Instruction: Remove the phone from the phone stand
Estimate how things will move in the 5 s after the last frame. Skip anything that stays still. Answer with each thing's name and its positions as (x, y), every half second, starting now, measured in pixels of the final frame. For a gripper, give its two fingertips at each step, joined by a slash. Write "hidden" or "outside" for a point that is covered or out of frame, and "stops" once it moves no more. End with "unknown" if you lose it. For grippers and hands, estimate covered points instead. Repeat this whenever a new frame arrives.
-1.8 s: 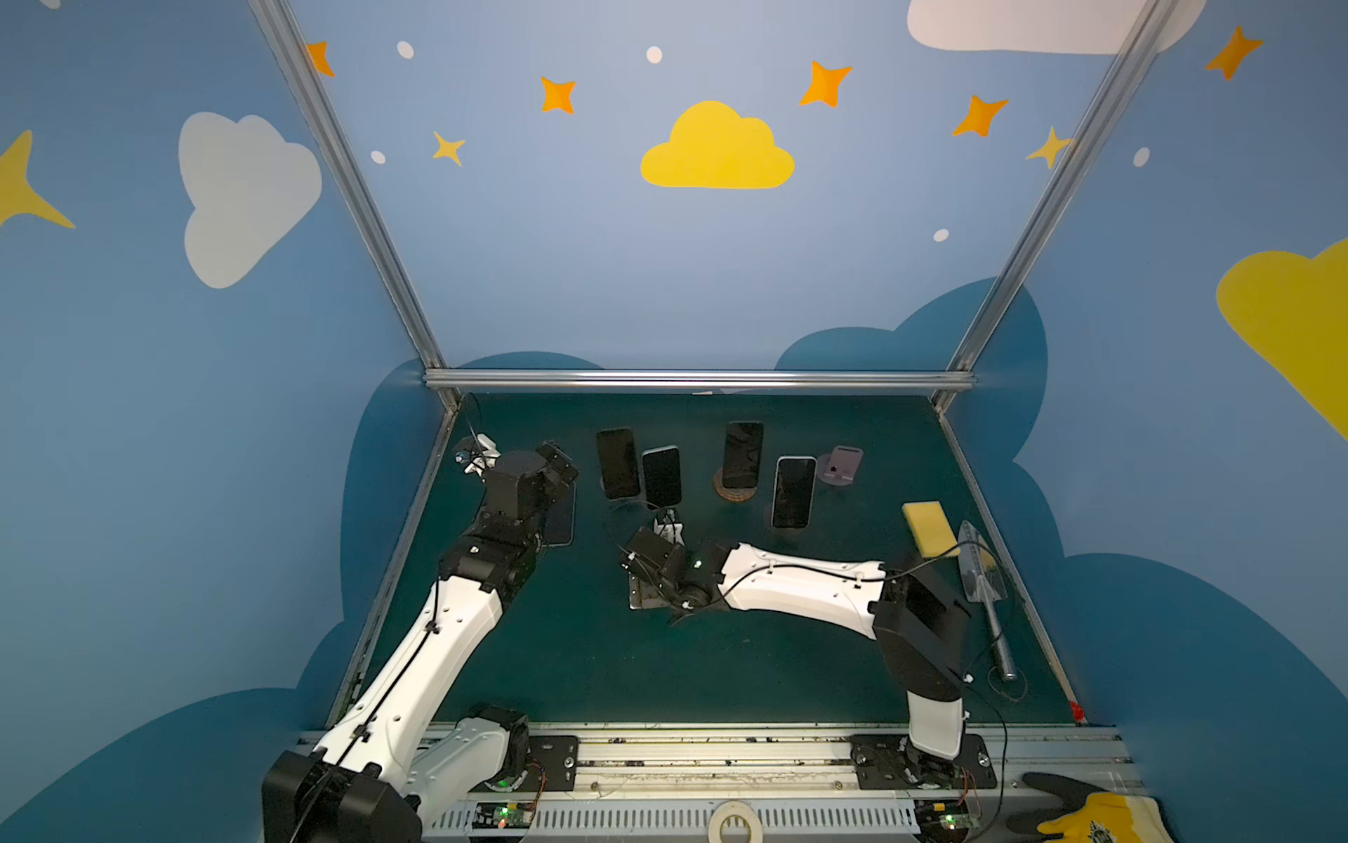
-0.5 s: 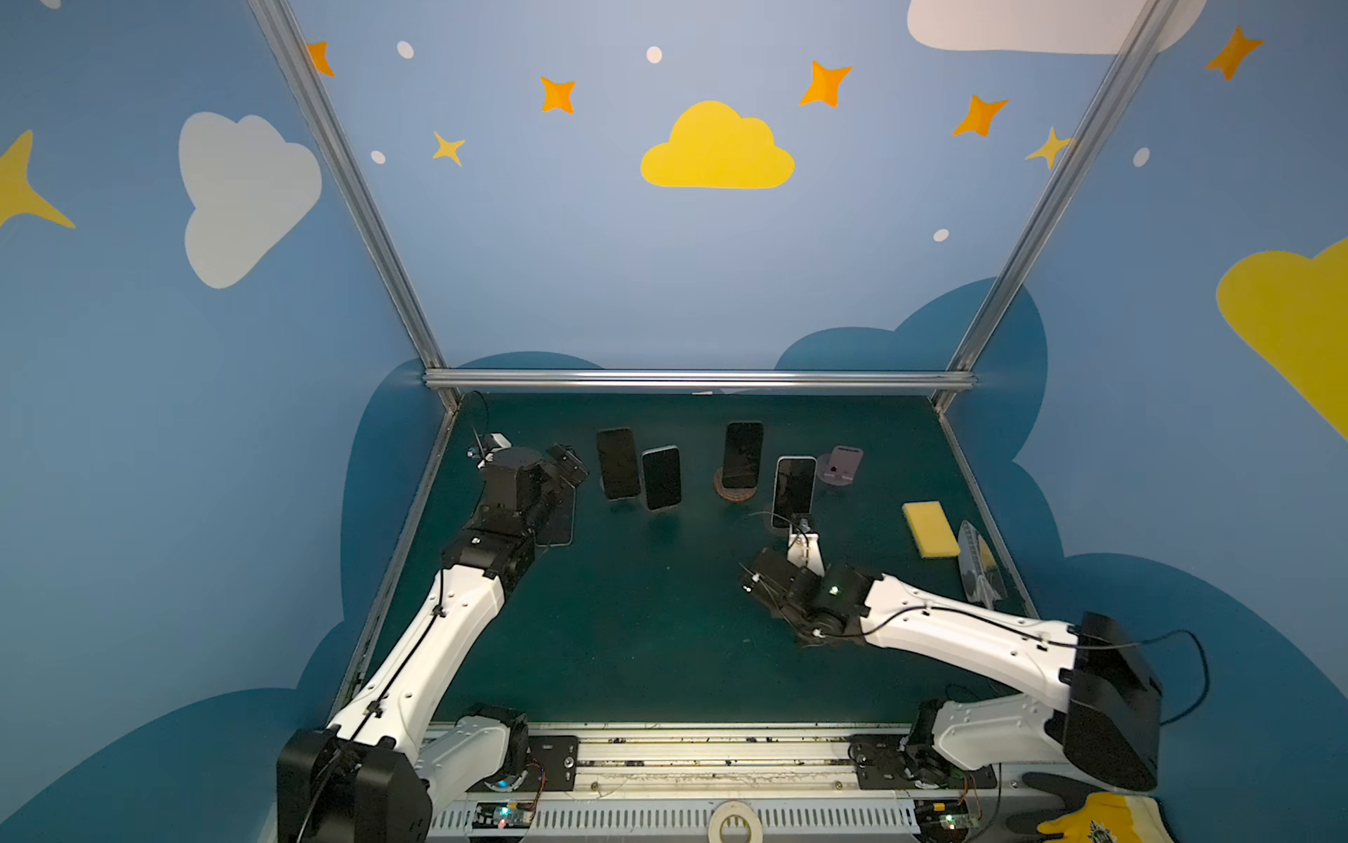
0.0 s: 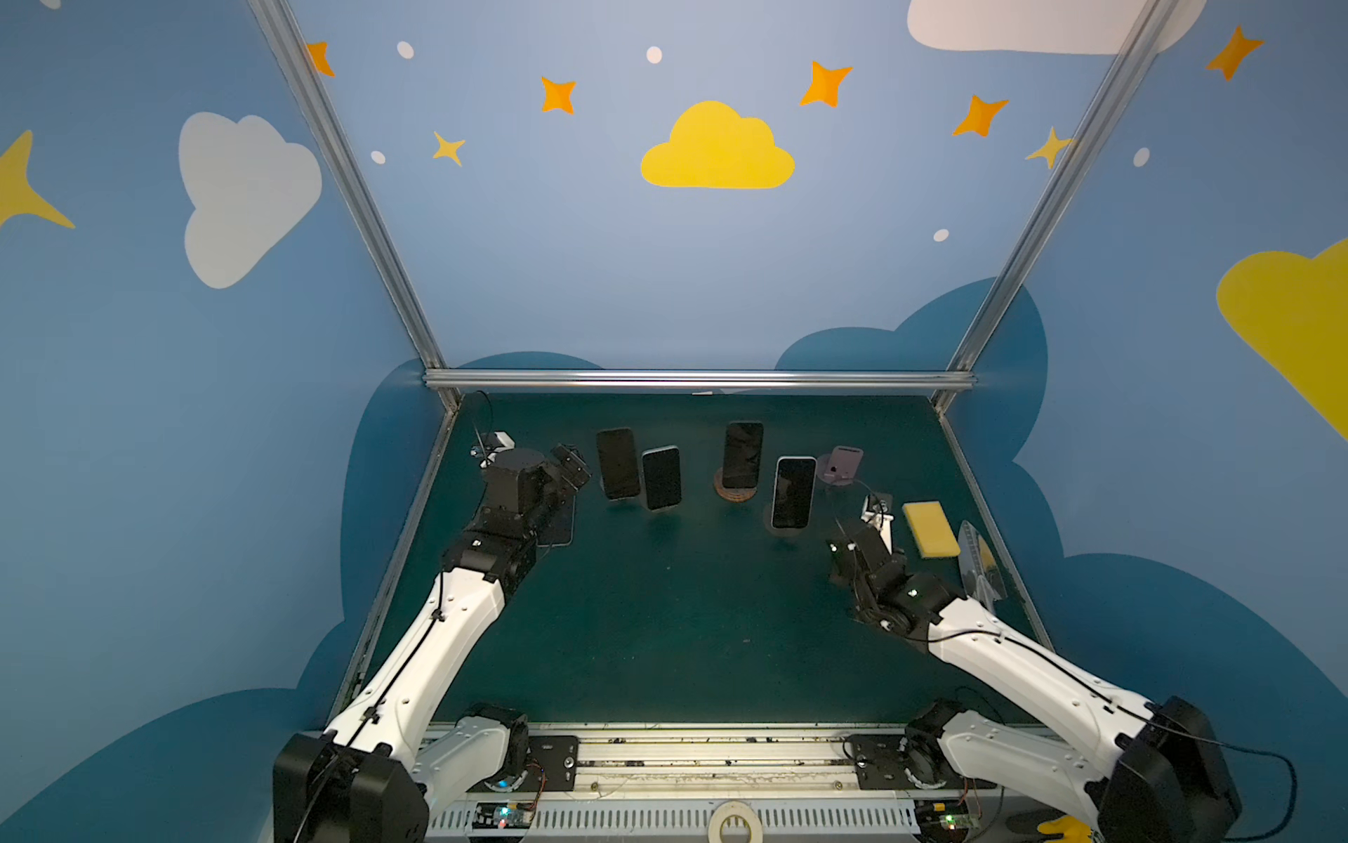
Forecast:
left gripper: (569, 447)/(588, 478) (569, 447)/(588, 478) (579, 445)/(598, 478) (590, 442)/(609, 477) (628, 452)/(637, 489) (693, 463)/(688, 499) (715, 456)/(703, 494) (712, 458)/(700, 495) (708, 459)/(695, 495) (698, 461)/(689, 496) (691, 462)/(685, 497)
right gripper: (838, 580)/(834, 548) (849, 521)/(851, 493) (841, 510)/(844, 477) (834, 502)/(839, 464) (825, 521)/(831, 477) (828, 542)/(837, 503) (834, 537)/(847, 499) stops

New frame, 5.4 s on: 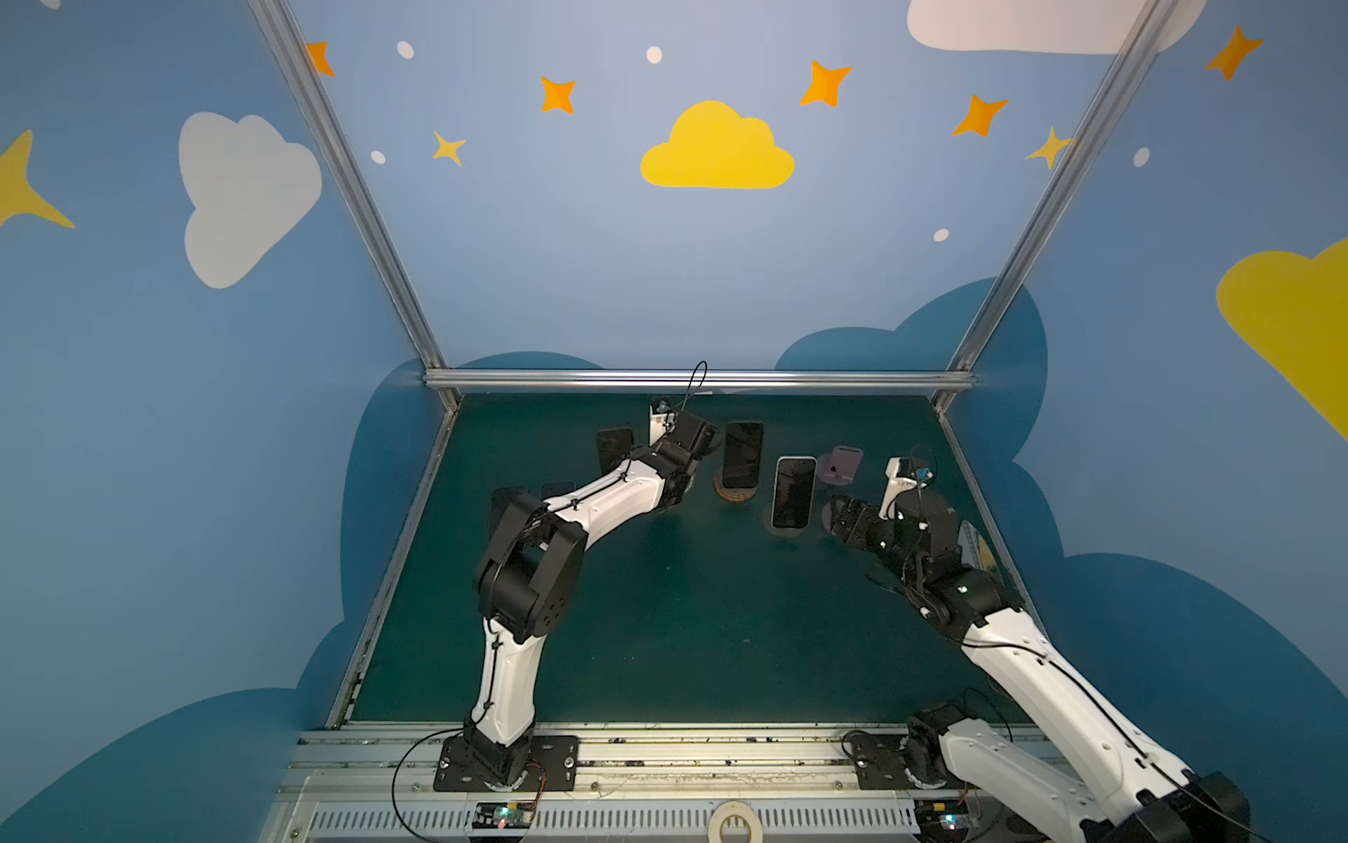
left gripper: (691, 462)/(685, 497) (693, 462)/(687, 499) (663, 491)/(654, 529) (599, 550)/(588, 587) (582, 551)/(581, 583) (567, 563)/(582, 583) (542, 569)/(590, 572) (535, 571)/(592, 569) (529, 567)/(598, 565) (600, 504)/(600, 542) (610, 462)/(616, 506)
right gripper: (834, 537)/(847, 499) (834, 537)/(847, 499) (834, 538)/(847, 500) (834, 540)/(849, 504) (832, 542)/(849, 504) (831, 541)/(848, 503) (828, 540)/(845, 502) (828, 540)/(845, 502) (828, 540)/(845, 502) (826, 542)/(838, 502) (810, 533)/(819, 494)

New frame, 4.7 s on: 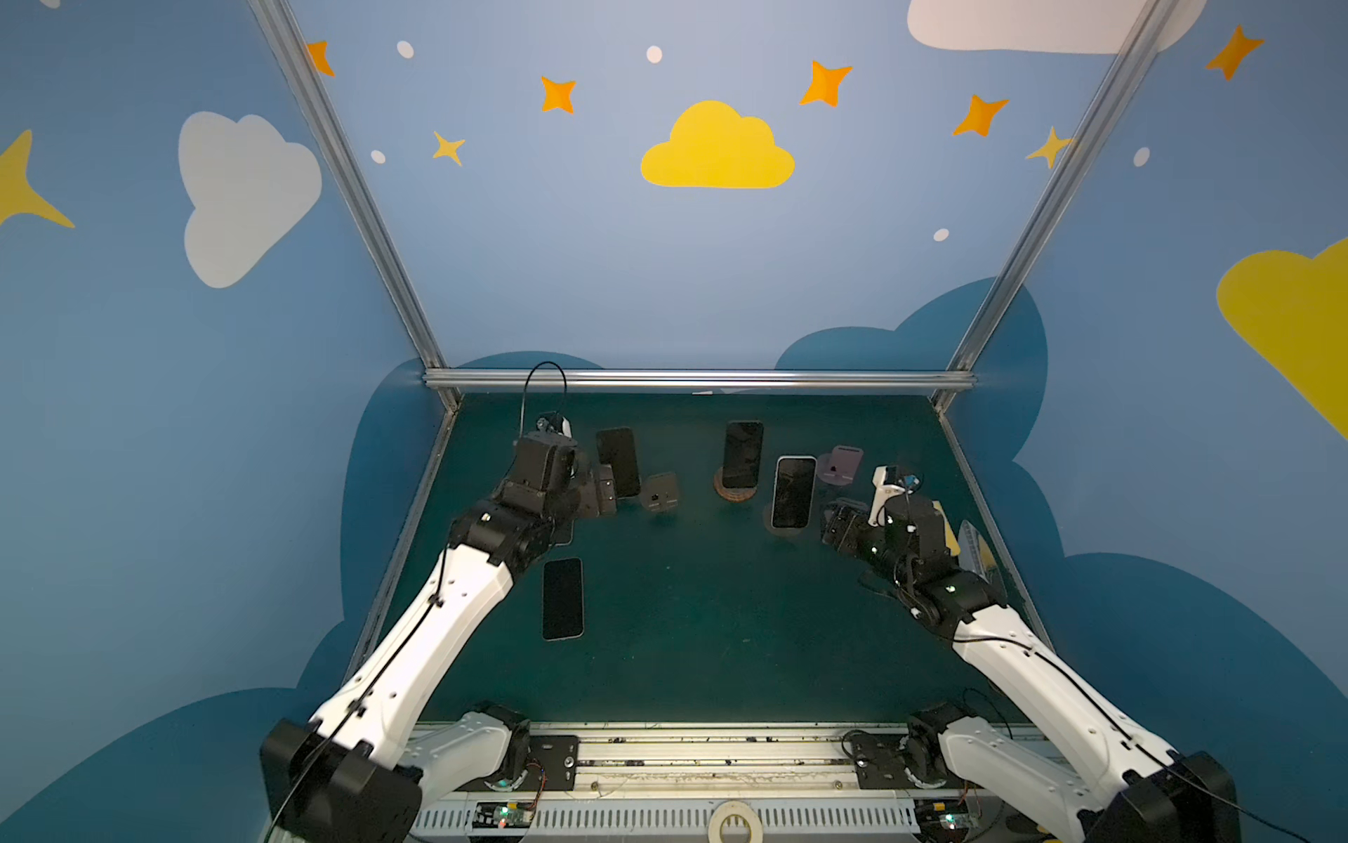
white-edged phone: (792, 491) (792, 491) (792, 491) (792, 491) (792, 492) (794, 495) (802, 490) (800, 490) (790, 494) (707, 547) (640, 585)
left gripper: (609, 466)/(611, 512) (611, 458)/(621, 500) (612, 450)/(629, 488) (603, 440)/(623, 477) (600, 438)/(621, 474) (598, 438)/(619, 474) (598, 438)/(619, 474) (581, 437)/(603, 474) (559, 436)/(582, 474) (536, 437)/(562, 475) (521, 438)/(549, 476)
right gripper: (821, 544)/(832, 506) (801, 524)/(807, 484) (781, 505)/(783, 463) (776, 494)/(778, 456) (777, 493)/(779, 458) (781, 491)/(783, 459) (791, 493)/(793, 459) (790, 497)/(791, 462) (781, 505)/(781, 469) (697, 559)/(693, 520) (624, 591)/(617, 554)

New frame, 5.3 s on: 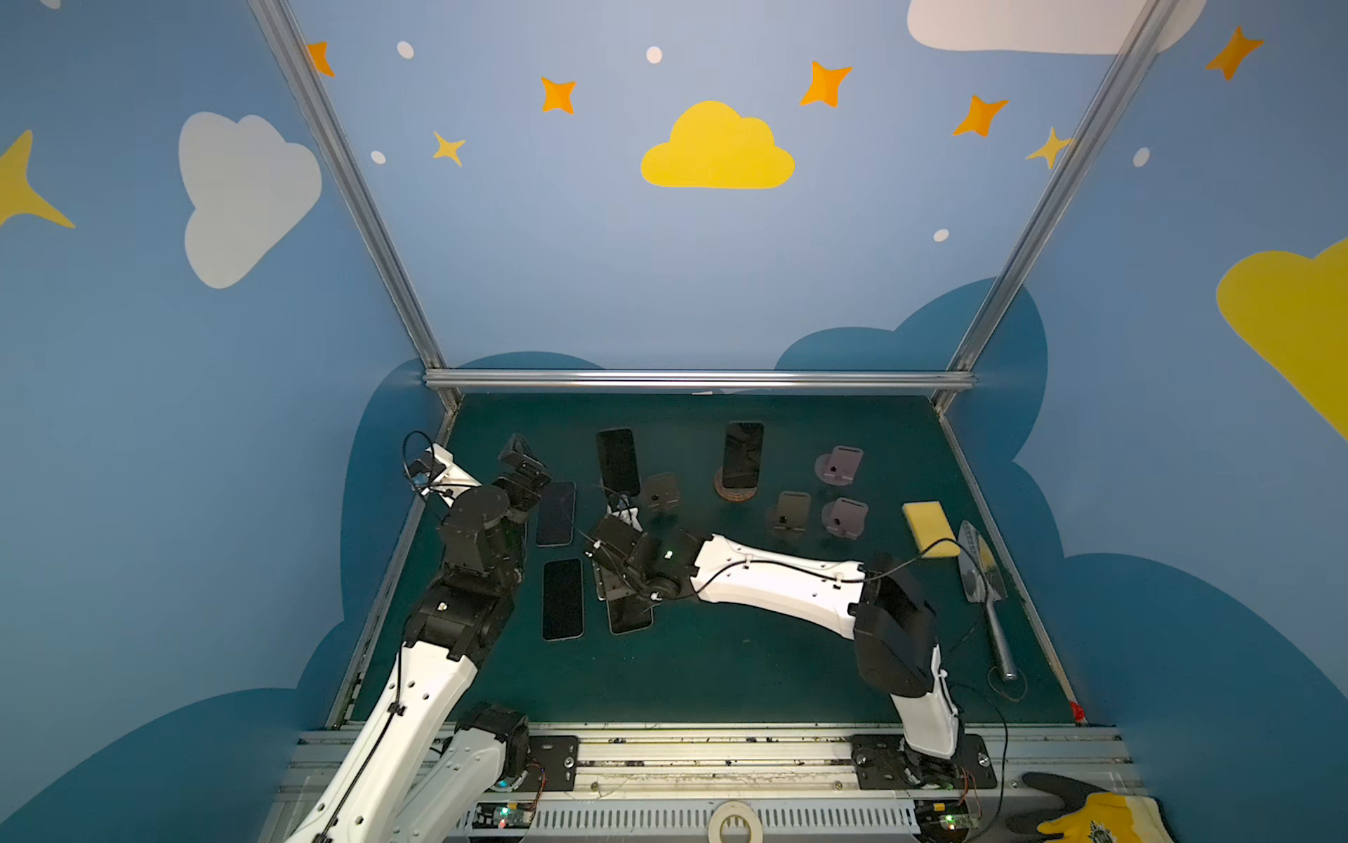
right gripper: (604, 594)/(598, 561) (598, 584)/(596, 554) (602, 582)/(602, 554) (596, 584)/(626, 571) (592, 584)/(626, 573) (592, 584)/(626, 573) (592, 584)/(626, 573) (592, 584)/(626, 573) (592, 591)/(620, 573) (605, 591)/(606, 553) (640, 520)/(634, 483)

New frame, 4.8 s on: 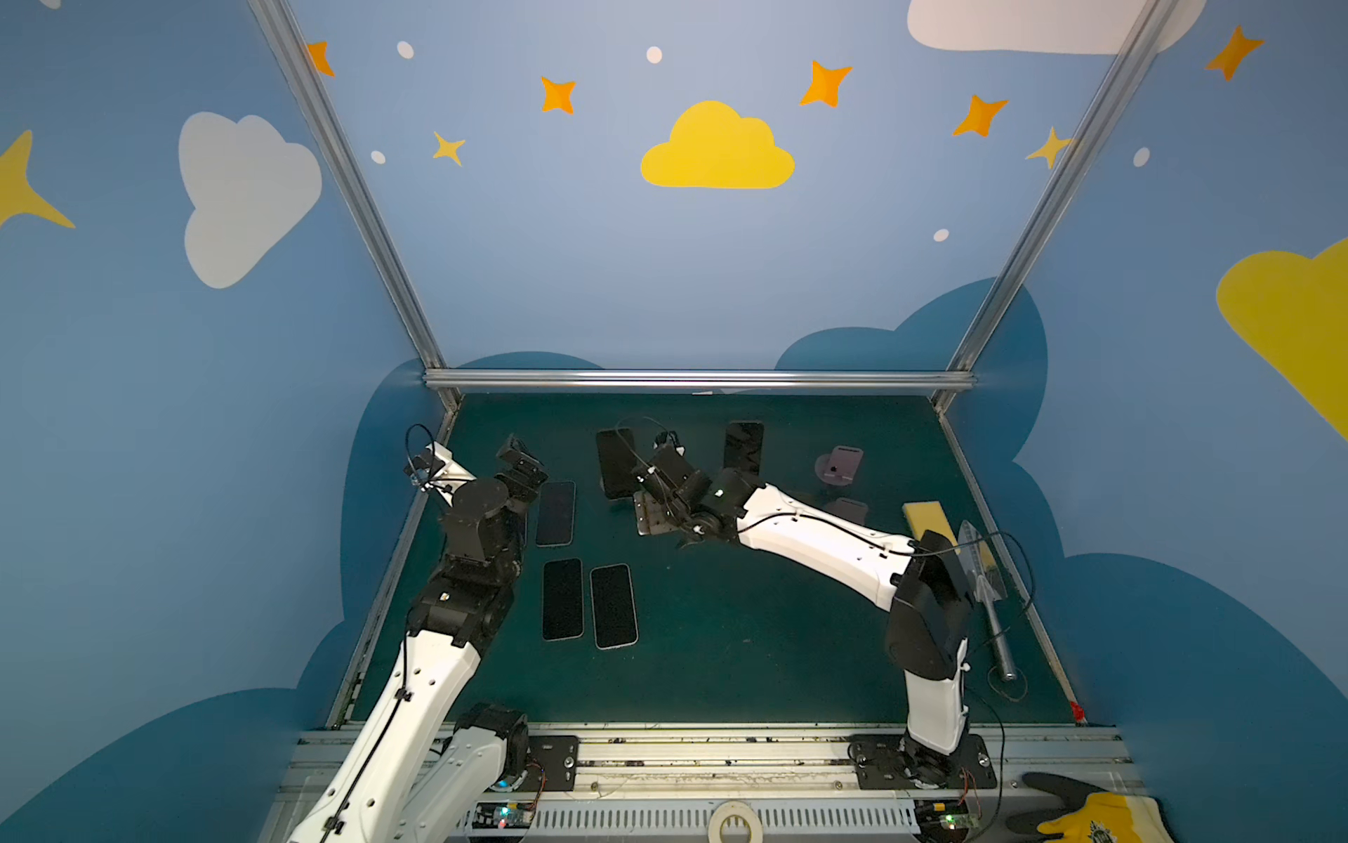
dark grey phone stand: hidden (659, 493) (659, 493) (659, 493) (681, 498) (726, 481) (775, 439) (788, 432) (782, 446) stops
left gripper: (512, 438)/(543, 474) (503, 438)/(537, 472) (505, 438)/(538, 472) (508, 438)/(539, 472) (517, 437)/(546, 469) (528, 435)/(555, 468) (542, 435)/(567, 469) (552, 436)/(575, 470) stops
right gripper: (642, 531)/(636, 493) (636, 504)/(630, 468) (642, 502)/(637, 468) (649, 499)/(644, 468) (671, 504)/(667, 472) (716, 489)/(713, 457) (769, 444)/(768, 413) (783, 433)/(783, 402) (773, 445)/(773, 417) (770, 448)/(770, 417) (771, 432)/(773, 396)

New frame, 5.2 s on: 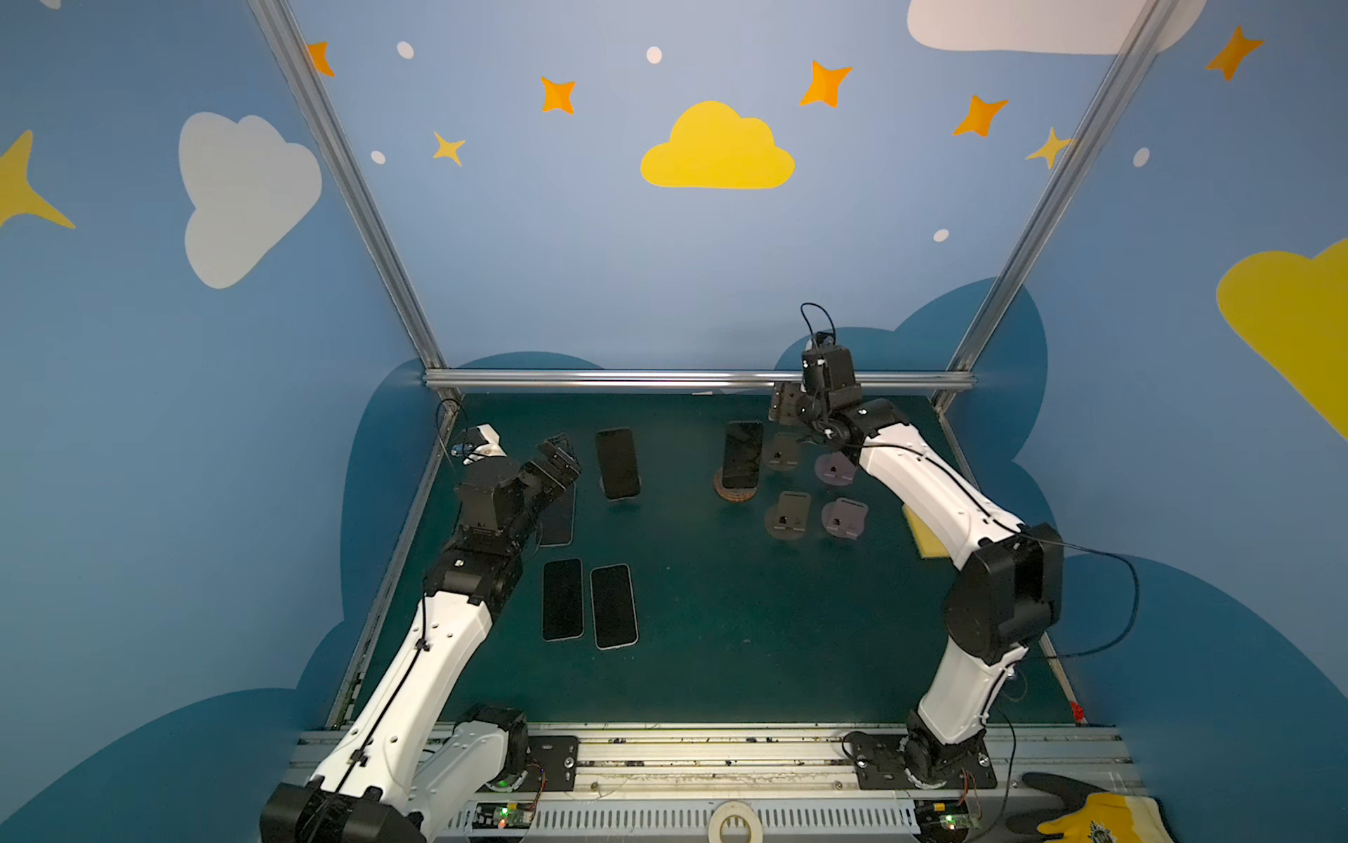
right gripper: (773, 421)/(775, 384) (737, 438)/(739, 398) (718, 434)/(718, 394) (716, 431)/(716, 392) (721, 433)/(723, 397) (721, 441)/(723, 405) (720, 446)/(722, 411) (720, 449)/(722, 415) (720, 447)/(720, 413) (714, 440)/(712, 405) (716, 487)/(712, 449)

